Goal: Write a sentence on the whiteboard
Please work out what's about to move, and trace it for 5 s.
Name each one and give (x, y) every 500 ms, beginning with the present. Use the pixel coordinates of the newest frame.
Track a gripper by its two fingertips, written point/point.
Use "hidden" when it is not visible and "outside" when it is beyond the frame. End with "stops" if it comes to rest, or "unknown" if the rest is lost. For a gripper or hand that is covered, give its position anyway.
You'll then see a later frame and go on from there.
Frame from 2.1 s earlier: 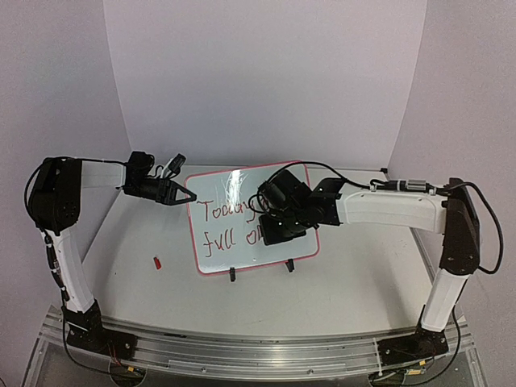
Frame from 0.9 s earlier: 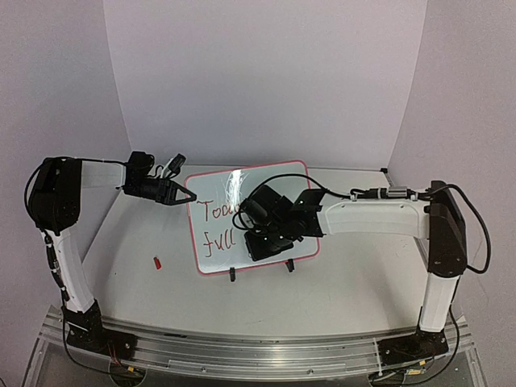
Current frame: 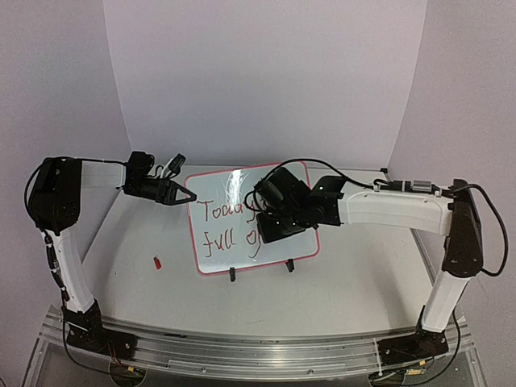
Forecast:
robot's right gripper: (266, 230)/(267, 229) (264, 232)/(265, 232) (264, 232)/(264, 231) (265, 231)/(265, 230) (267, 230)/(268, 230) (270, 229)/(270, 229) (276, 220)/(277, 220) (282, 216)/(282, 216) (282, 219)/(282, 219) (283, 221)/(283, 220) (284, 228)/(284, 228)

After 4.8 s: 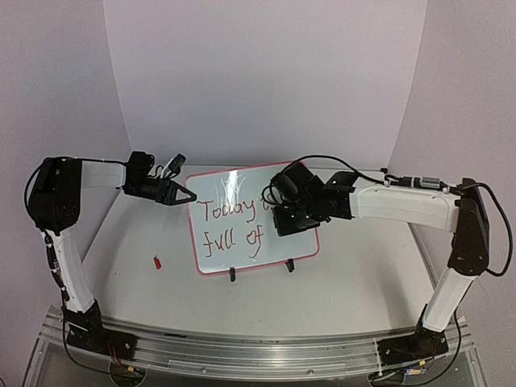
robot's right gripper: (283, 224)/(284, 223) (285, 233)/(286, 233) (288, 233)/(288, 233) (288, 224)/(289, 224) (287, 222)/(288, 222) (288, 223)/(288, 223) stops

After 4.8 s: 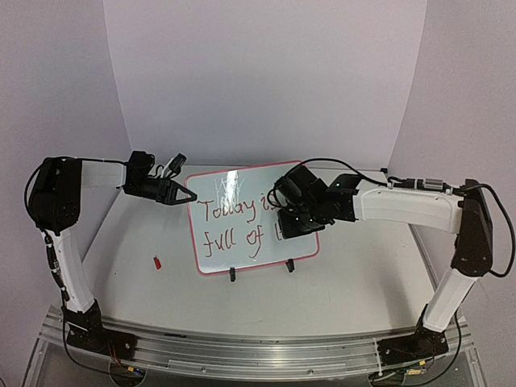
robot's right gripper: (289, 226)/(289, 226) (289, 226)/(289, 226) (290, 233)/(291, 233) (292, 232)/(293, 232) (292, 225)/(293, 225) (297, 218)/(298, 218) (298, 222)/(298, 222) (298, 226)/(299, 225) (295, 224)/(296, 224) (292, 226)/(293, 226) (295, 229)/(295, 229)

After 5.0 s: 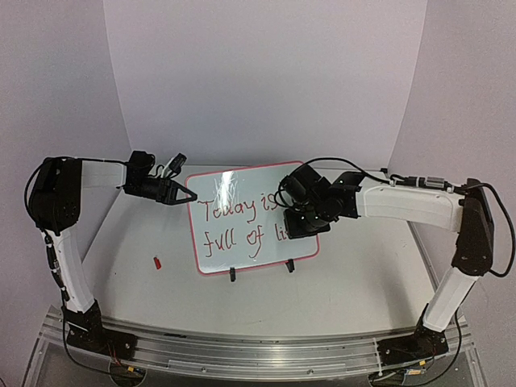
robot's right gripper: (295, 229)/(295, 229) (298, 229)/(299, 229) (296, 222)/(296, 222) (298, 228)/(299, 228) (298, 236)/(299, 236) (292, 240)/(292, 240) (292, 236)/(293, 236) (304, 213)/(305, 213) (303, 212)/(304, 212) (302, 213)/(303, 213) (302, 216)/(303, 216)

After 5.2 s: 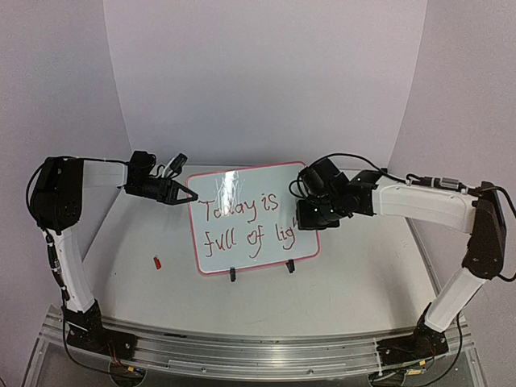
red whiteboard marker: (305, 219) (306, 219) (306, 220) (307, 221) (308, 222) (309, 224) (310, 227) (315, 214) (313, 216) (311, 219) (311, 220)
robot's right gripper: (303, 221)/(303, 221) (304, 229)/(305, 229) (305, 224)/(305, 224) (306, 222)/(307, 222) (308, 223)/(308, 223) (309, 225)/(309, 225) (309, 229)/(310, 230) (311, 217)/(311, 217) (315, 211)/(315, 211) (309, 220)/(309, 220) (309, 222)/(309, 222)

